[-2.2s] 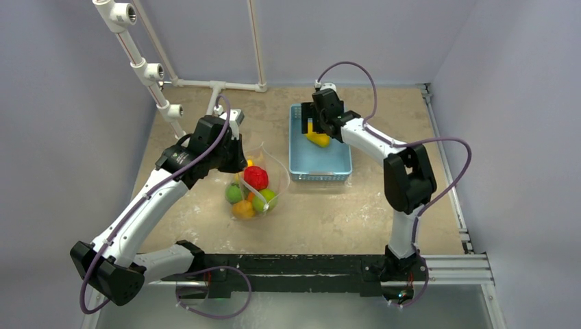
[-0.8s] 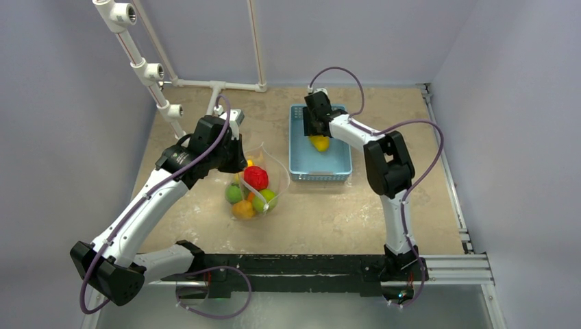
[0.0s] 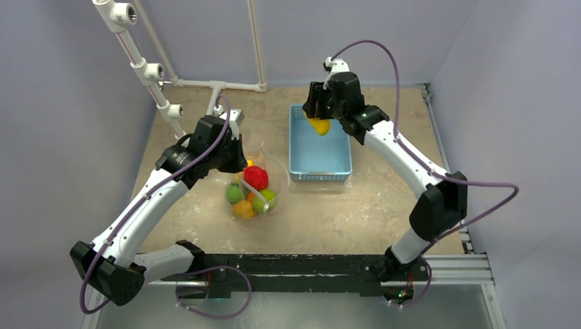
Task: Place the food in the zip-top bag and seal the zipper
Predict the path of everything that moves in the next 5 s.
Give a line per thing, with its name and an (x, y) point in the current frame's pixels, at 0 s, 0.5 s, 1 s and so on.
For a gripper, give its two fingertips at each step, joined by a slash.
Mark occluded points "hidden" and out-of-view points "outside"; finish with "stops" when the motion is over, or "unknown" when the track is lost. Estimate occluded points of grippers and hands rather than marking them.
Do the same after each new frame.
long yellow toy fruit: (317, 119) (284, 144) (273, 170) (269, 177) (271, 176) (271, 176) (271, 176) (271, 176) (271, 176) (270, 172) (277, 163)
clear zip-top bag with toy fruit: (256, 184) (256, 184) (256, 184) (256, 184) (257, 184) (257, 184) (257, 184) (257, 184) (256, 184) (258, 181) (269, 175)
robot's right gripper: (305, 107)/(319, 105) (269, 138)/(281, 131) (258, 165)/(269, 157) (252, 170)/(263, 164) (246, 168)/(267, 160) (261, 157)/(283, 152) (281, 175)/(295, 173) (289, 171)/(298, 170) (286, 174)/(292, 173) (287, 171)/(287, 171) (287, 147)/(287, 147)

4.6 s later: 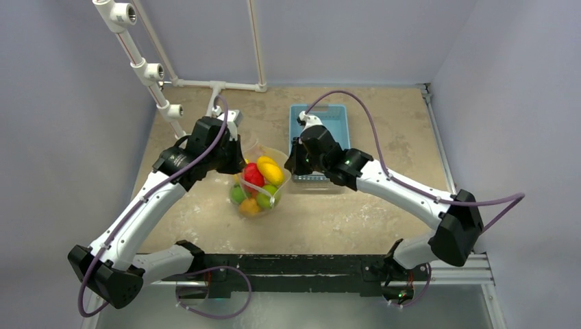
long yellow toy fruit: (270, 170) (280, 161) (277, 155) (273, 159) (269, 163) (266, 167) stops
clear zip-top bag with toy fruit: (259, 180) (273, 174) (271, 167) (268, 171) (265, 174) (263, 177) stops
robot's left gripper: (246, 164)/(246, 164) (245, 167)/(245, 167) (246, 161)/(246, 161) (245, 162)/(245, 162) (246, 169)/(246, 169) (247, 176)/(247, 176) stops
robot's right gripper: (286, 165)/(286, 165) (287, 153)/(287, 153) (286, 143)/(286, 143) (285, 148)/(285, 148) (276, 145)/(276, 145) (271, 147)/(278, 144) (276, 162)/(289, 155) (276, 195)/(291, 186) (274, 204)/(287, 197) (275, 198)/(282, 195) (279, 198)/(279, 198)

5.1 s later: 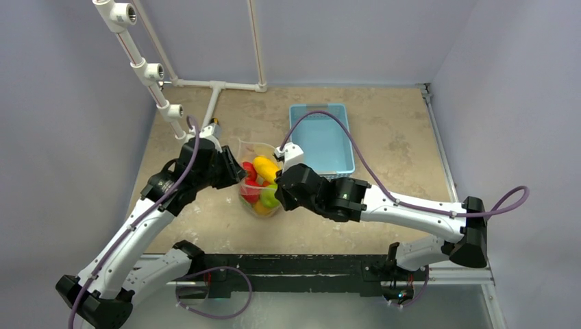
long yellow toy fruit: (268, 170) (265, 174) (258, 188) (243, 197) (240, 196) (240, 198) (238, 201) (236, 204) stops
clear zip-top bag with toy fruit: (261, 179) (264, 188) (263, 207) (250, 217) (250, 221) (247, 222) (246, 219) stops
robot's left gripper: (241, 174)/(246, 173) (228, 146)/(244, 146) (235, 145)/(253, 157) (250, 159)/(259, 184) (263, 187)/(263, 213) (259, 191)/(261, 212) (257, 199)/(257, 199) (256, 196)/(256, 196) stops
robot's right gripper: (277, 194)/(277, 194) (270, 185)/(270, 185) (265, 191)/(265, 191) (258, 201)/(258, 201) (252, 197)/(252, 197) (255, 194)/(255, 194) (255, 192)/(255, 192) (262, 192)/(266, 177) (263, 201)/(267, 182) (259, 194)/(262, 179) (256, 192)/(259, 179)

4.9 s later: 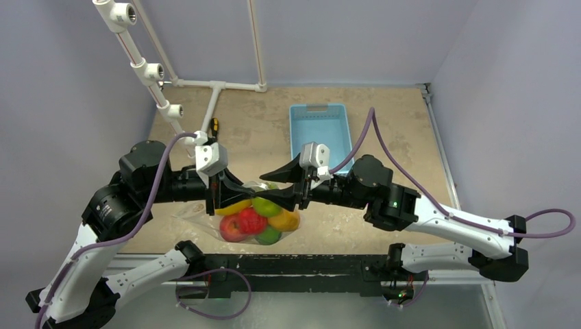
long yellow toy fruit: (232, 205) (233, 206) (237, 204) (241, 203) (243, 208) (241, 210) (243, 209) (245, 208) (239, 212) (234, 216) (244, 218)
clear zip-top bag with toy fruit: (245, 215) (246, 217) (250, 217) (253, 216) (254, 219) (253, 220) (258, 219) (262, 217) (254, 221) (246, 225) (258, 226)
robot's left gripper: (257, 194)/(257, 194) (256, 193)/(256, 193) (257, 188)/(258, 195) (257, 181)/(259, 194) (265, 188)/(264, 194) (266, 193)/(266, 193) (266, 190)/(266, 190) (260, 191)/(260, 191) (260, 195)/(260, 195) (265, 195)/(265, 196) (268, 199)/(268, 199)
robot's right gripper: (257, 193)/(259, 179) (257, 185)/(257, 184) (257, 186)/(257, 186) (258, 193)/(258, 193) (258, 195)/(258, 195) (258, 196)/(258, 196) (262, 191)/(262, 191) (270, 179)/(270, 179) (267, 207)/(270, 188) (261, 217)/(264, 193) (254, 219)/(258, 194)

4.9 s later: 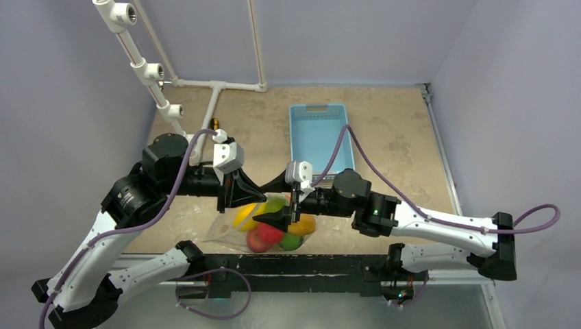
long yellow toy fruit: (247, 215) (238, 224) (239, 225) (241, 225) (243, 224) (243, 226) stops
clear zip-top bag with toy fruit: (261, 224) (250, 231) (251, 233) (251, 234) (254, 235) (257, 236) stops
robot's left gripper: (266, 198)/(266, 198) (270, 207)/(270, 207) (271, 210)/(271, 210) (270, 210)/(270, 210) (267, 208)/(267, 208) (260, 211)/(260, 212) (258, 215)/(259, 215) stops
robot's right gripper: (253, 217)/(257, 191) (258, 226)/(262, 203) (256, 226)/(257, 211) (254, 220)/(254, 219) (263, 214)/(263, 214) (264, 213)/(264, 213) (266, 215)/(267, 201) (263, 215)/(263, 204) (261, 213)/(261, 209) stops

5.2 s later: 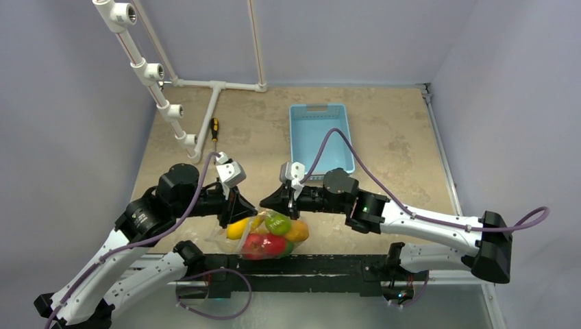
long yellow toy fruit: (242, 227) (239, 228) (239, 234) (241, 234) (241, 234) (241, 229) (244, 219) (253, 204) (256, 195) (256, 191) (256, 190)
clear zip-top bag with toy fruit: (260, 234) (259, 225) (256, 228) (255, 232) (255, 231) (256, 229) (259, 221) (267, 205) (271, 196) stops
robot's left gripper: (258, 212)/(258, 212) (253, 213)/(253, 213) (253, 216)/(253, 216) (259, 217)/(259, 217) (259, 216)/(259, 216) (259, 211)/(259, 211) (258, 203)/(258, 203) (251, 204)/(251, 204) (235, 202)/(235, 202) (232, 200)/(232, 200) (233, 190)/(233, 190)
robot's right gripper: (261, 203)/(261, 203) (281, 168)/(281, 168) (277, 183)/(287, 164) (263, 215)/(265, 191) (262, 213)/(262, 206) (262, 205)/(262, 205) (269, 185)/(269, 185) (283, 165)/(283, 165) (294, 153)/(294, 153) (294, 155)/(294, 155) (291, 169)/(291, 169)

